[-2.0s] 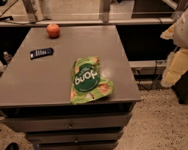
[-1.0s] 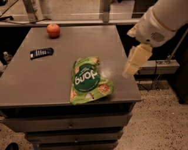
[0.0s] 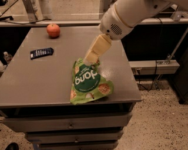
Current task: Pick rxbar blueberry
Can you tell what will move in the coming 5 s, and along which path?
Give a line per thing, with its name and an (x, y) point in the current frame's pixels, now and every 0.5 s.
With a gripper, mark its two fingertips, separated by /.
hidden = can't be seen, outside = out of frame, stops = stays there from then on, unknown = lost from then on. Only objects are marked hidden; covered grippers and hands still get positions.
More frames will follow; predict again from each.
robot gripper: (87, 63)/(99, 27) (82, 61)/(94, 26) (68, 56)/(82, 25) (55, 53)/(70, 26) (45, 54)/(60, 29) (37, 53)/(52, 30) (33, 56)/(48, 33) (35, 57)/(49, 36) (36, 59)/(49, 40) (37, 58)/(46, 44) (38, 56)/(43, 48)

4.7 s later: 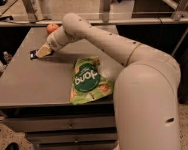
robot gripper: (38, 56)/(44, 47) (39, 55)/(43, 48) (39, 54)/(42, 48) (41, 49)/(42, 46) (43, 45)/(44, 42) (44, 44)/(45, 42) (41, 47)/(43, 43) (37, 51)/(42, 42) (31, 58)/(46, 40) (32, 60)/(46, 41) (33, 62)/(46, 43)

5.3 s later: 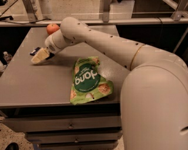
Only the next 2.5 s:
dark blue snack bar: (42, 53) (41, 56) (43, 54) (44, 51) (44, 48) (45, 45)
robot gripper: (33, 62)/(46, 44) (35, 60)/(41, 49) (37, 57)/(40, 50) (39, 54)/(41, 47) (38, 50)/(41, 44) (40, 47)/(42, 40)

